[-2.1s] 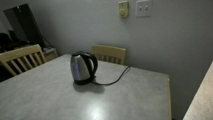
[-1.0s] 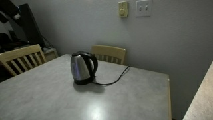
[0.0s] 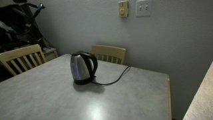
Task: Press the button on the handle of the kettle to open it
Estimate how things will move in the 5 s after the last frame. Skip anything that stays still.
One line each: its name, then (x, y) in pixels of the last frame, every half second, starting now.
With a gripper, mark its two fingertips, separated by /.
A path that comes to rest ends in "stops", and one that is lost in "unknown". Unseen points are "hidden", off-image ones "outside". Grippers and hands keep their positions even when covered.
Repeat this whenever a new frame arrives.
gripper: (40, 42)/(24, 35) (39, 40)/(23, 34) (45, 41)/(29, 33) (58, 46)/(45, 39) (68, 38)/(57, 33) (66, 38)/(55, 34) (63, 34)/(52, 29) (75, 30)/(68, 28) (84, 38)/(84, 38) (87, 44)/(87, 44) (87, 47)/(87, 47)

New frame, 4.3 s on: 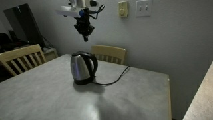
gripper: (87, 41)/(87, 41) (87, 47)/(87, 46) (87, 47)/(87, 47) (86, 46)/(86, 46) (90, 51)/(90, 51) (90, 51)/(90, 51) (86, 50)/(86, 50) (87, 53)/(87, 53) (88, 52)/(88, 52) stops

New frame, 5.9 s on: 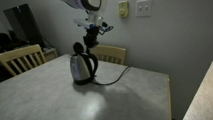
gripper: (88, 53)/(88, 53) (88, 52)/(88, 52) (87, 47)/(87, 47) (88, 45)/(88, 45) (90, 46)/(86, 45) (93, 46)/(84, 42) stops

